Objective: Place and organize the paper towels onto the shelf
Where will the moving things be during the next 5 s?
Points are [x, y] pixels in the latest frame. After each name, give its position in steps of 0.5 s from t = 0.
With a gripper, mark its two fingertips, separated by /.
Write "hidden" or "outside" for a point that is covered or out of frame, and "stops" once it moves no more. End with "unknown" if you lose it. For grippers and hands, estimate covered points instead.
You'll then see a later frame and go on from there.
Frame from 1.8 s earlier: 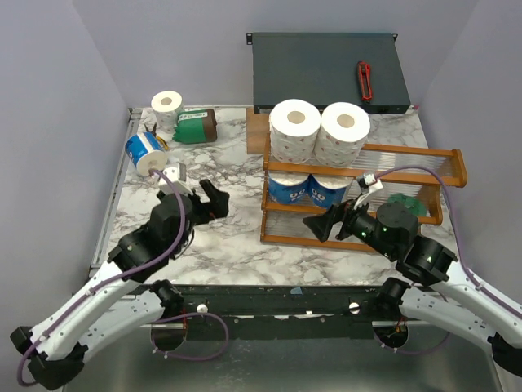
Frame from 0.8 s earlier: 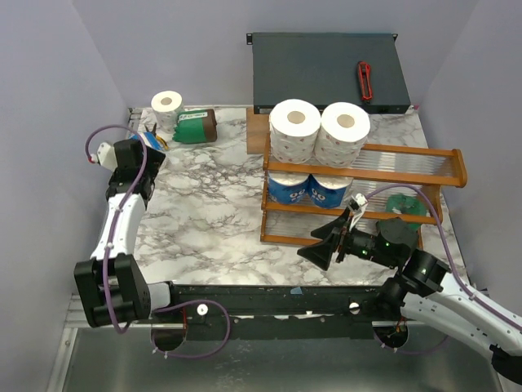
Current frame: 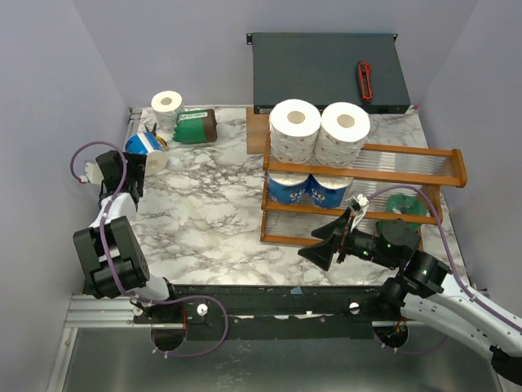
blue-wrapped paper roll: [147, 154] [147, 154] [147, 154] [147, 154] [146, 153] [147, 153] [150, 159] [157, 172] stops
robot's left gripper: [141, 181]/[143, 155] [159, 175]/[158, 151] [156, 169]/[154, 148] [153, 164]/[152, 147] [152, 164]/[151, 151] [149, 159]/[149, 152] [149, 155]/[149, 151] [155, 172]/[156, 158] [163, 195]/[164, 173] [159, 193]/[158, 172] [159, 189]/[158, 169]

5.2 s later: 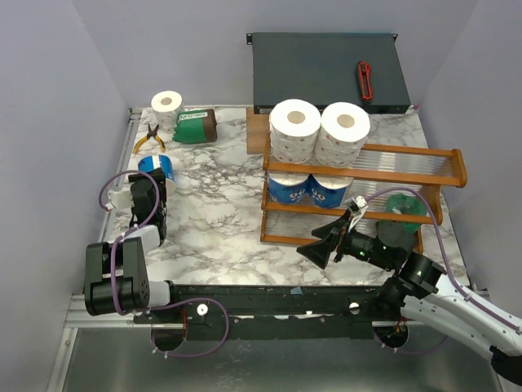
blue-wrapped paper roll: [157, 175] [159, 169] [159, 167] [160, 168] [174, 177] [206, 206] [256, 222] [311, 232] [346, 221] [367, 211] [373, 205]
robot's left gripper: [159, 187]/[158, 168] [159, 178]/[158, 162] [158, 171]/[158, 163] [155, 171]/[155, 163] [173, 179]/[180, 173] [195, 214]/[205, 215] [242, 220]/[252, 229] [301, 230]/[307, 244] [347, 232]/[349, 247] [366, 219]/[367, 233] [383, 210]/[383, 223]
robot's right gripper: [298, 248]/[311, 232] [298, 248]/[311, 232] [297, 248]/[310, 233] [297, 248]/[310, 233] [299, 245]/[311, 228] [315, 222]/[332, 205] [333, 208]/[354, 203] [370, 198]/[387, 202] [387, 190]/[403, 201] [404, 190]/[417, 202] [409, 194]/[422, 206]

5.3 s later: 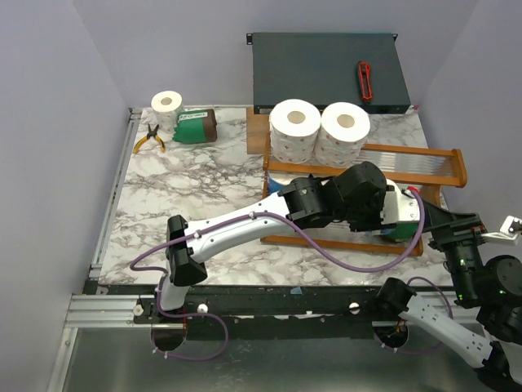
blue-wrapped paper roll: [376, 201] [375, 195] [375, 190] [374, 189] [374, 195] [374, 197] [374, 198] [374, 198] [374, 196] [374, 194] [372, 192]
robot's left gripper: [376, 207]/[377, 220] [376, 201]/[377, 213] [374, 191]/[376, 202] [376, 191]/[378, 204] [383, 190]/[386, 209] [366, 208]/[369, 231] [289, 213]/[302, 232] [247, 223]/[262, 233] [238, 224]/[253, 231] stops
robot's right gripper: [418, 196]/[428, 208] [413, 197]/[424, 209] [411, 199]/[423, 212] [411, 200]/[422, 213] [411, 200]/[422, 214] [408, 201]/[419, 214] [379, 200]/[397, 212] [366, 203]/[387, 214] [362, 203]/[385, 215] [361, 202]/[381, 212] [356, 200]/[377, 210]

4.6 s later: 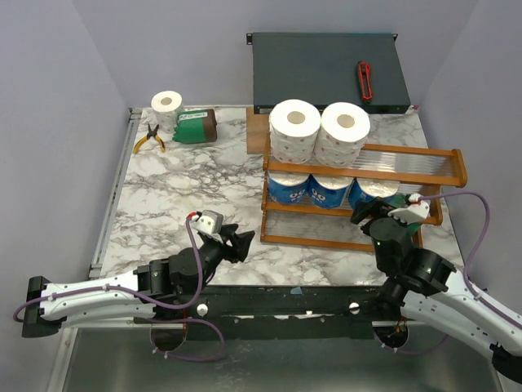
robot's left gripper: [238, 225]/[253, 231] [237, 224]/[252, 230] [237, 225]/[252, 230] [218, 216]/[235, 219] [213, 216]/[230, 218] [213, 218]/[230, 220] [213, 220]/[230, 222] [189, 193]/[210, 190] [186, 177]/[204, 166] [203, 175]/[217, 166] [232, 160]/[251, 166]
robot's right gripper: [359, 201]/[379, 211] [356, 200]/[377, 210] [355, 199]/[379, 210] [336, 205]/[361, 210] [362, 206]/[378, 215] [365, 204]/[378, 212] [363, 201]/[376, 208] [329, 211]/[351, 213] [310, 231]/[329, 226] [312, 235]/[329, 232] [313, 232]/[331, 230]

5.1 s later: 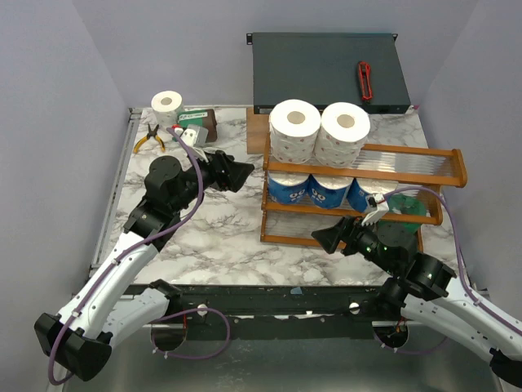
green and brown wrapped roll: [195, 127] [195, 127] [195, 127] [195, 127] [195, 127] [195, 127] [197, 127] [202, 126] [208, 127] stops
robot's left gripper: [233, 158]/[253, 164] [244, 159]/[266, 165] [186, 154]/[211, 148] [167, 146]/[183, 131] [170, 132]/[184, 116] [173, 125]/[186, 109] [185, 127]/[197, 110] [193, 126]/[199, 116] [200, 135]/[206, 123] [200, 136]/[206, 121] [203, 128]/[206, 120]

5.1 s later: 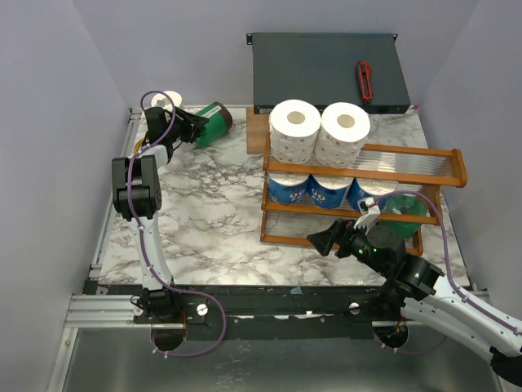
green and brown wrapped roll: [211, 124] [211, 124] [212, 128] [212, 137] [213, 137] [213, 137] [213, 137] [213, 137] [213, 138] [213, 140] [209, 146]
robot's left gripper: [203, 127]/[206, 119] [204, 127]/[206, 119] [205, 127]/[206, 122] [197, 115]/[199, 113] [202, 123]/[217, 115] [204, 123]/[226, 120] [208, 125]/[230, 124] [209, 128]/[230, 128] [213, 133]/[228, 132] [216, 134]/[225, 133] [217, 137]/[221, 136]

